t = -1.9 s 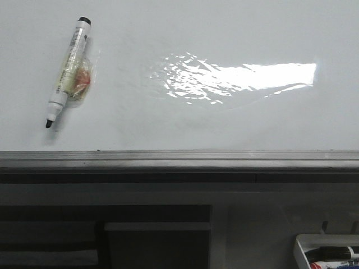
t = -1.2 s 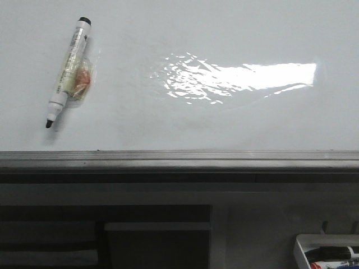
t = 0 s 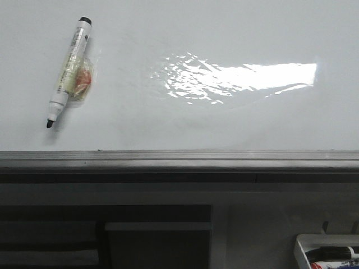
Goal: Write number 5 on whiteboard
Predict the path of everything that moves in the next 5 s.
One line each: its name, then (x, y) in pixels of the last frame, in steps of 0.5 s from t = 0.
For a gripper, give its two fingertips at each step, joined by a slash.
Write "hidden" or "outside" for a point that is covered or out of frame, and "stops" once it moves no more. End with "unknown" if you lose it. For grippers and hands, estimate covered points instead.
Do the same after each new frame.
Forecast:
white marker with taped red magnet: (71, 73) (71, 73) (71, 73) (71, 73) (71, 73) (71, 73) (75, 74) (95, 75) (130, 40) (148, 32) (145, 44)
left gripper: outside outside outside outside outside (63, 87)/(5, 61) (81, 111)/(33, 84) (87, 117)/(61, 103) (114, 94)/(92, 69) (126, 92)/(105, 60) (125, 102)/(102, 70)
right gripper: outside outside outside outside outside outside outside outside (304, 25)/(332, 35) (189, 8)/(236, 18) (149, 4)/(187, 11)

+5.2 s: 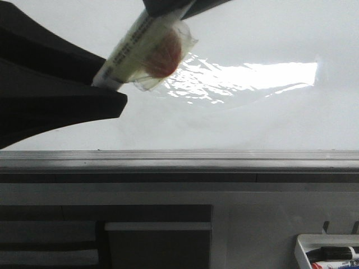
white marker with taped red magnet: (144, 49) (169, 15) (172, 3) (182, 26) (192, 46) (182, 32) (171, 17) (202, 14) (186, 17) (140, 22) (134, 25)
left gripper: (123, 105)/(101, 74) outside outside outside outside outside outside outside outside (117, 66)/(94, 36) (129, 79)/(105, 55)
right gripper: (149, 6)/(178, 10) outside outside outside (184, 25)/(204, 28) (174, 13)/(194, 14) (164, 0)/(184, 0) (195, 0)/(215, 0) (179, 0)/(202, 0) (133, 0)/(160, 0) (127, 0)/(155, 0)

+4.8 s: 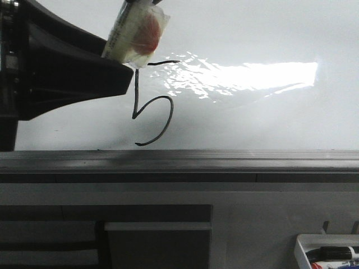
white marker with taped red magnet: (135, 26) (133, 24) (90, 45) (67, 67) (72, 72) stops
left gripper: (130, 82)/(105, 55) (128, 76)/(104, 54) (93, 85)/(69, 47) (79, 98)/(63, 45) (89, 100)/(77, 45) (86, 89)/(66, 28) outside outside outside outside outside

